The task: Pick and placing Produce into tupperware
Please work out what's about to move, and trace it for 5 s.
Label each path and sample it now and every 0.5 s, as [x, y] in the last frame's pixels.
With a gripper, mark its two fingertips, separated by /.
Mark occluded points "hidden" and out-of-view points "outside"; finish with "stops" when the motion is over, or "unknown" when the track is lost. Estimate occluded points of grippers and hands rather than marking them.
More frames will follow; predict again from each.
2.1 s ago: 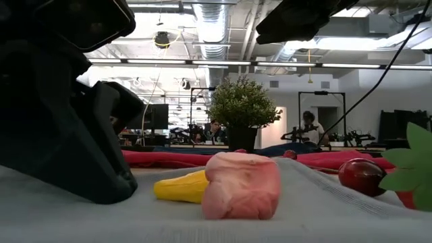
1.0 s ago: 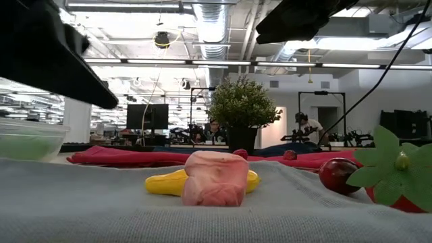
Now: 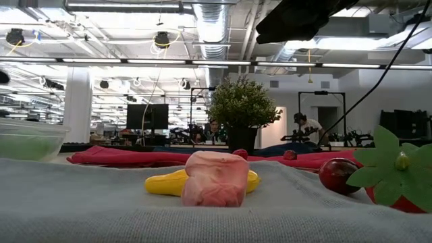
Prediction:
robot's left gripper: outside outside outside outside [29, 60]/[11, 35] outside outside [138, 5]/outside [137, 9]/outside [141, 19]/[134, 0] [141, 34]/[137, 16]
robot's right gripper: [257, 30]/[258, 41] [257, 30]/[258, 41] [257, 30]/[258, 41] [257, 30]/[258, 41] [257, 30]/[258, 41] [257, 30]/[258, 41] [257, 32]/[258, 43] [308, 45]/[311, 67] outside outside [343, 27]/[336, 95]

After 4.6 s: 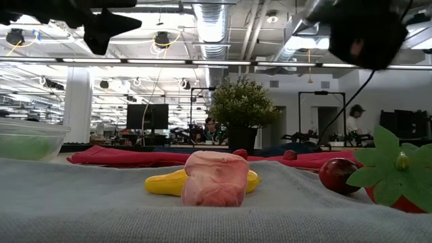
red toy strawberry: hidden hidden hidden hidden hidden hidden hidden [358, 105] [314, 87] [252, 46] [225, 23]
robot's left gripper: [142, 22]/[137, 4] [141, 34]/[137, 17] [141, 36]/[140, 20] [141, 36]/[140, 21] [141, 36]/[140, 21] [141, 37]/[140, 21] [141, 37]/[140, 21] [141, 36]/[140, 21] [138, 29]/[131, 10] [140, 31]/[132, 12] [170, 40]/[161, 19]
robot's right gripper: outside/[307, 23] [356, 33]/[349, 102] outside outside outside outside outside [371, 80]/[370, 80] [286, 69]/[286, 69] [238, 4]/[238, 4] outside

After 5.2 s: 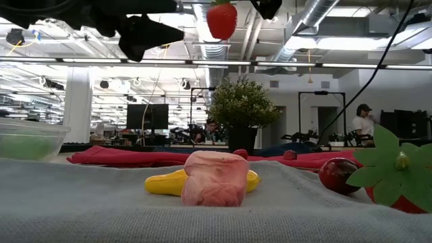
red toy strawberry: [221, 20] [208, 17] [194, 15] [186, 14] [189, 16] [190, 17] [189, 18] [171, 40] [99, 55] [51, 77] [15, 99]
robot's left gripper: [184, 34]/[177, 9] [200, 27]/[194, 0] [200, 30]/[195, 4] [200, 34]/[197, 8] [199, 29]/[198, 16] [200, 28]/[198, 14] [199, 31]/[197, 17] [181, 51]/[177, 41] [106, 67]/[100, 56] [35, 101]/[34, 93] [3, 109]/[5, 102]

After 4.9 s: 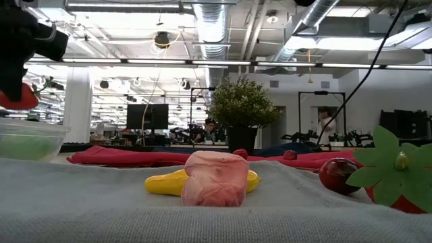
red toy strawberry: [17, 97] [6, 108] hidden hidden hidden hidden hidden hidden hidden hidden hidden
red cherry with stem: hidden hidden hidden hidden hidden hidden hidden hidden [338, 90] [273, 3] hidden
robot's left gripper: [8, 109]/[10, 102] outside outside [58, 83]/[49, 68] outside outside outside outside outside outside outside
robot's right gripper: outside outside outside [291, 5]/[279, 35] [342, 81]/[338, 101] [365, 111]/[358, 132] [396, 176]/[387, 181] [394, 180]/[394, 180] [294, 74]/[294, 74] outside outside

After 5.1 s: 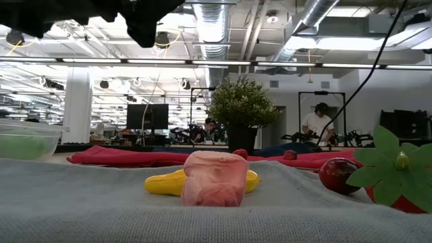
robot's left gripper: outside outside outside outside outside outside outside outside outside [190, 2]/outside [139, 30]/[135, 21]

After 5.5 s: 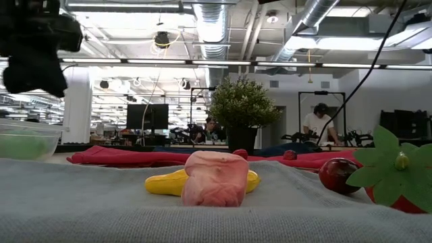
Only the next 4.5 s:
robot's left gripper: [63, 96]/[64, 90] [17, 116]/[18, 110] outside [109, 52]/[99, 26] outside outside outside [137, 7]/outside [141, 14]/outside [141, 13]/outside
robot's right gripper: outside outside outside outside/[266, 9] outside outside outside/[303, 3] [285, 46]/[284, 51] [290, 68]/[289, 71] [321, 76]/[316, 83]

